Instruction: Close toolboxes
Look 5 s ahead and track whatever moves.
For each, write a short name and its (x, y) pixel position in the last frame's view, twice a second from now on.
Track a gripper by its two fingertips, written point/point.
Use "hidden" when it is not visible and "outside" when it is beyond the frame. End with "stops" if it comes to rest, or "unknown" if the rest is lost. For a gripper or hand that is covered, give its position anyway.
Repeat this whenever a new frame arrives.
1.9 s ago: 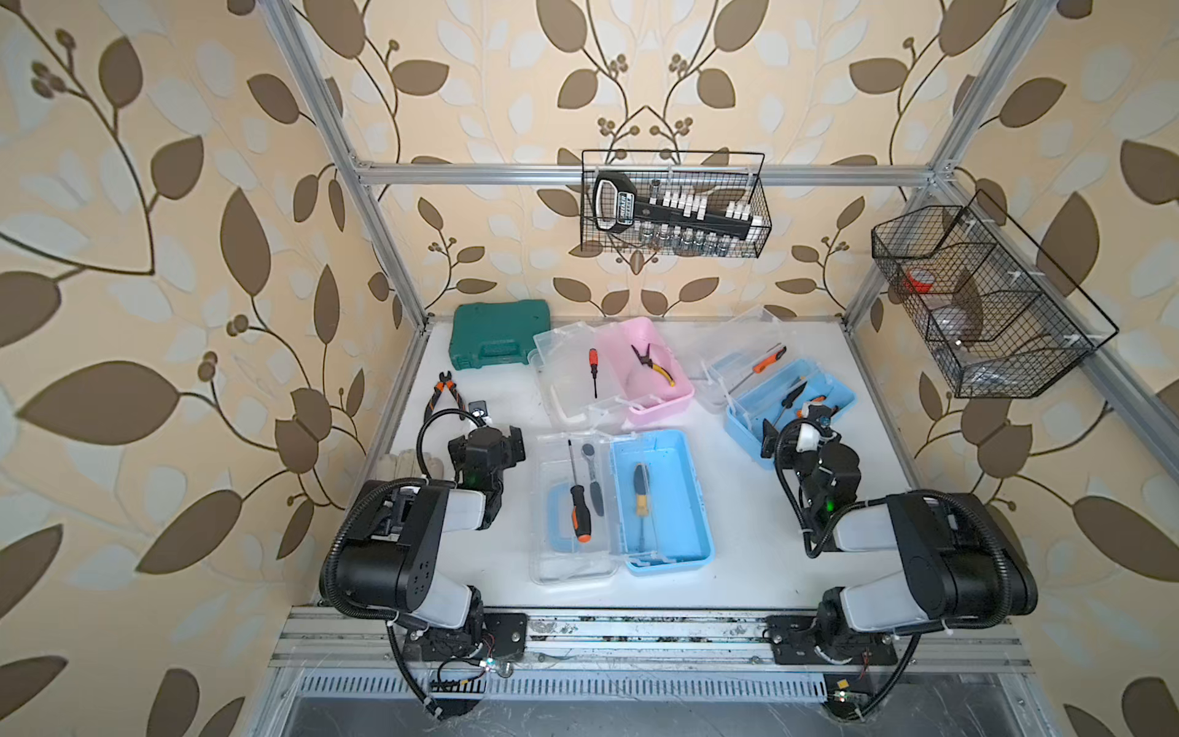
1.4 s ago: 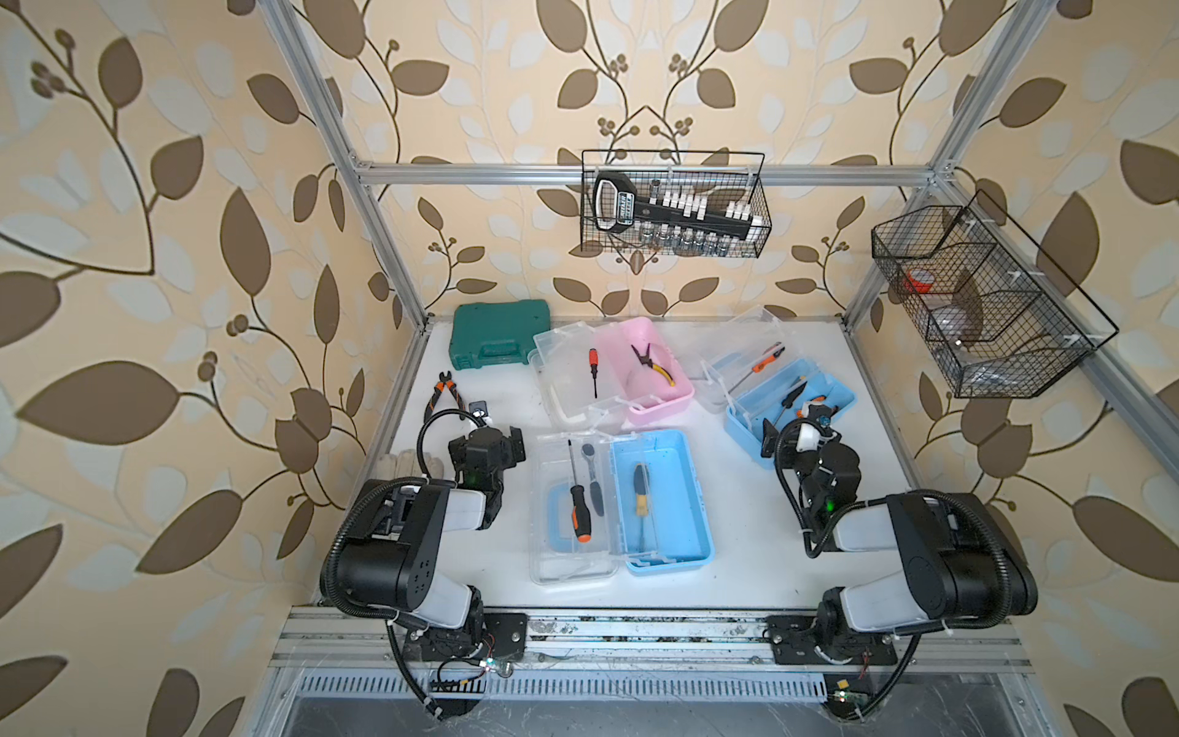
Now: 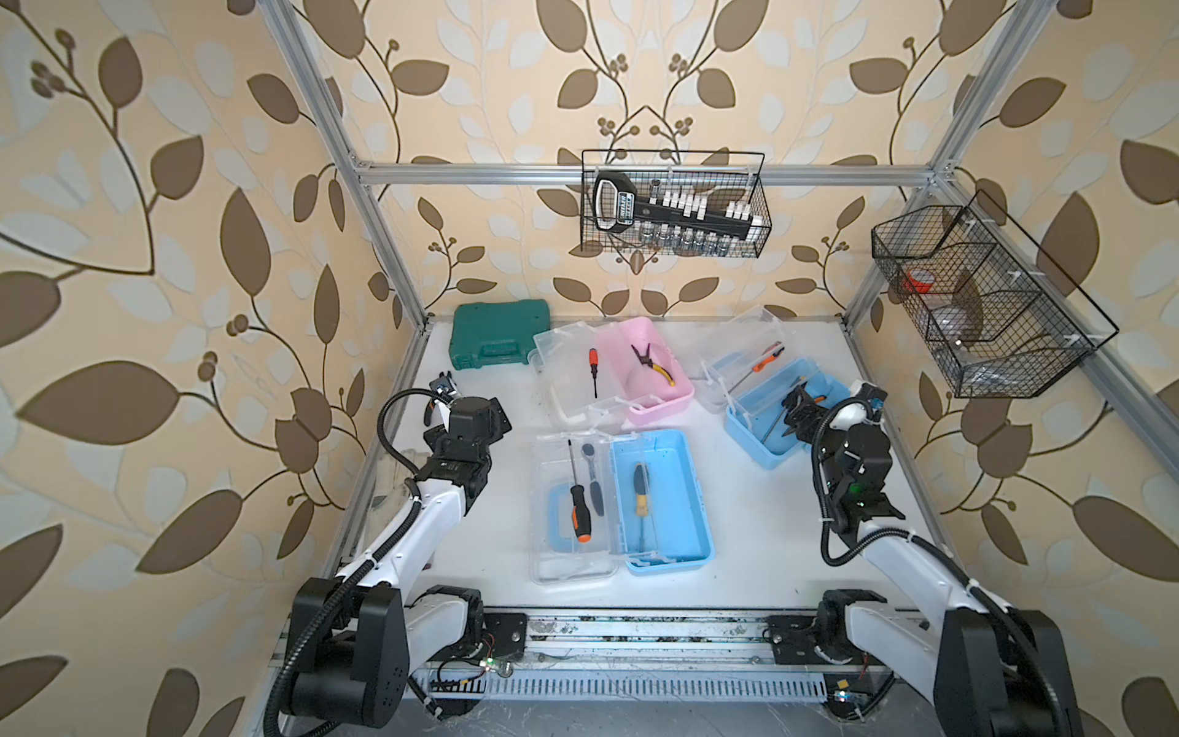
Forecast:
black and orange screwdriver: (578, 501) (578, 501) (578, 501) (582, 501) (598, 499) (611, 496) (618, 489) (621, 488) (618, 488) (616, 487) (629, 485)
robot's left gripper: (446, 425)/(489, 405) (471, 467)/(511, 441) (481, 490)/(520, 463) (489, 502)/(528, 474) (506, 503)/(547, 481) (519, 484)/(561, 464) (536, 458)/(579, 442) (547, 446)/(594, 436) (551, 444)/(598, 438) (555, 447)/(602, 441) (575, 434)/(623, 435)
robot's right gripper: (797, 388)/(840, 404) (760, 402)/(790, 416) (692, 455)/(727, 457) (682, 468)/(717, 469) (672, 472)/(705, 473) (668, 475)/(700, 477) (659, 487)/(691, 490) (658, 489)/(690, 493) (659, 483)/(691, 486) (657, 473)/(689, 477) (661, 470)/(693, 475)

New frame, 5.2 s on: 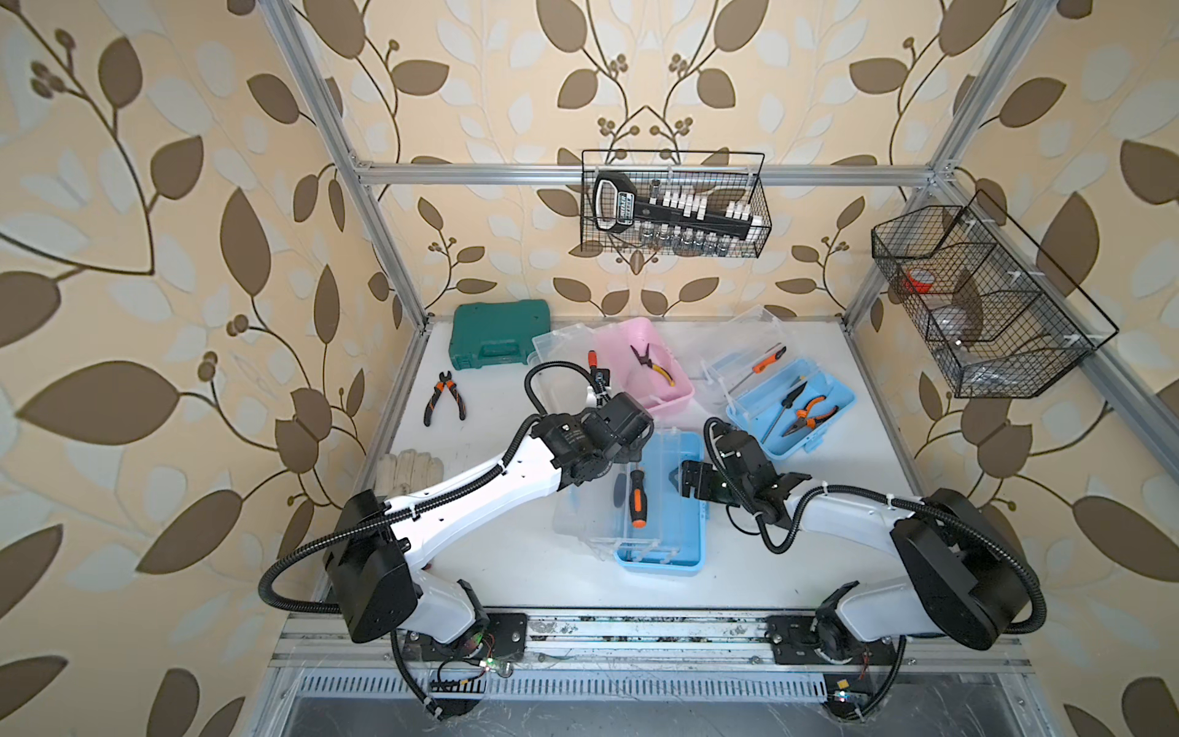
blue toolbox with clear lid: (636, 497) (643, 501) (660, 507) (672, 510) (675, 510) (676, 510) (675, 510) (682, 511) stops
black and orange screwdriver: (637, 485) (639, 488) (643, 497) (660, 505) (666, 507) (669, 508) (669, 509) (673, 510) (687, 513) (695, 514) (699, 517)
robot's left gripper: (582, 431)/(631, 434) (592, 426)/(641, 433) (620, 433)/(669, 440) (634, 439)/(683, 446) (648, 435)/(697, 443) (677, 437)/(726, 449) (666, 438)/(715, 451) (661, 439)/(710, 452) (668, 439)/(714, 452) stops
robot's right gripper: (670, 477)/(705, 484) (676, 478)/(713, 484) (683, 474)/(719, 479) (693, 471)/(728, 477) (719, 458)/(750, 469) (717, 465)/(744, 480) (690, 471)/(718, 483) (705, 461)/(734, 472) (707, 461)/(736, 473) (714, 467)/(746, 481) (721, 465)/(753, 479)

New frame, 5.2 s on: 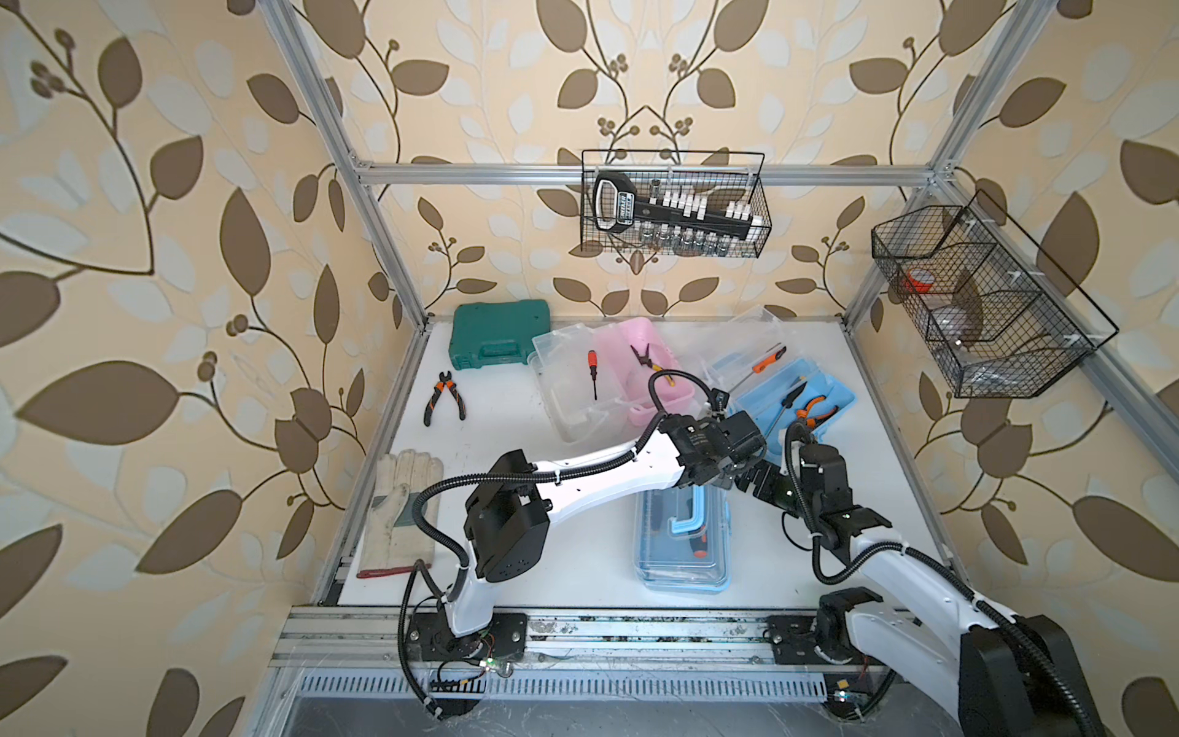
blue toolbox with clear lid: (683, 516) (678, 518) (676, 518) (676, 518) (670, 518) (659, 508) (654, 503) (648, 497) stops
black and orange screwdriver: (700, 518) (696, 521) (693, 521) (693, 521) (685, 521) (674, 513) (668, 508) (663, 503) stops
robot's left gripper: (672, 441)/(717, 459) (676, 445)/(721, 467) (672, 447)/(718, 470) (635, 478)/(681, 500) (638, 478)/(684, 497) (621, 456)/(667, 469) (620, 452)/(665, 466) (620, 456)/(664, 473) stops
robot's right gripper: (729, 464)/(761, 479) (729, 473)/(763, 488) (718, 491)/(755, 503) (719, 496)/(757, 509) (713, 502)/(752, 516) (693, 470)/(730, 483) (699, 466)/(736, 473) (709, 499)/(745, 499) (696, 525)/(734, 525) (687, 515)/(729, 514) (697, 498)/(741, 501)

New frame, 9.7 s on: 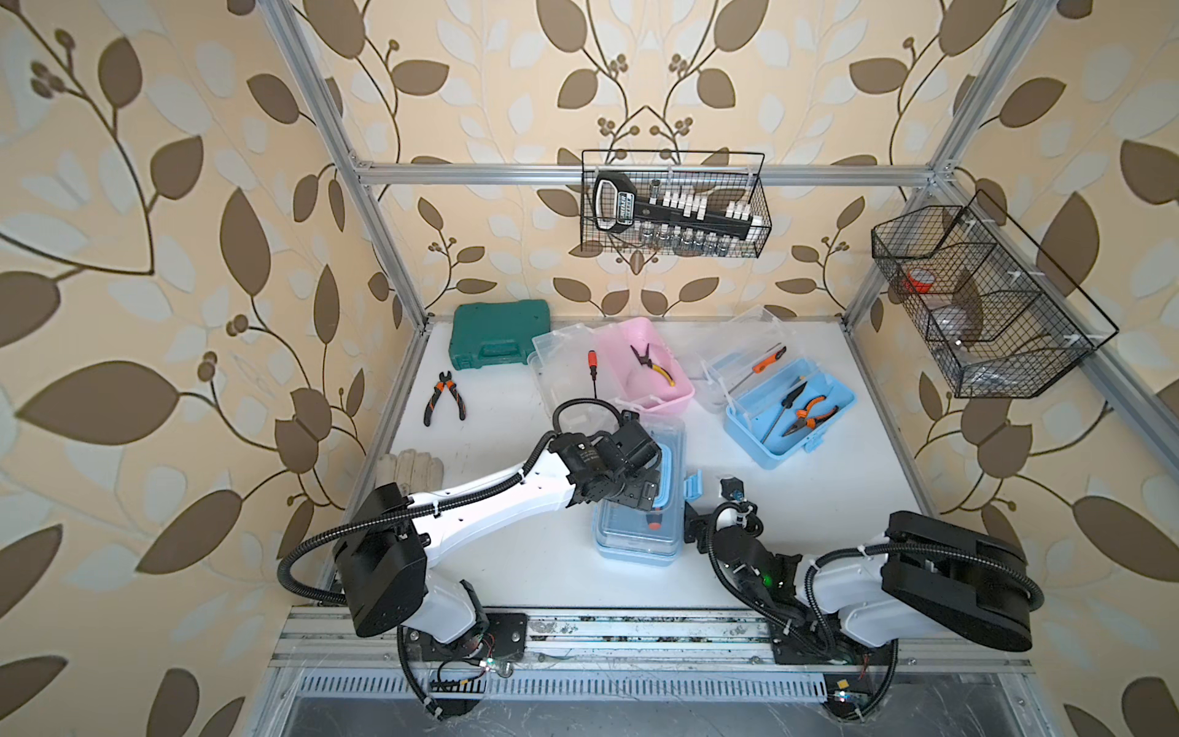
robot's right gripper: (684, 500)/(726, 494) (696, 490)/(740, 487) (694, 484)/(737, 480) (693, 485)/(728, 483) (693, 488)/(712, 489) (689, 492)/(702, 493) (685, 493)/(692, 494) (681, 486)/(688, 487) (682, 483)/(688, 484) (679, 499)/(690, 501) (680, 496)/(690, 497)

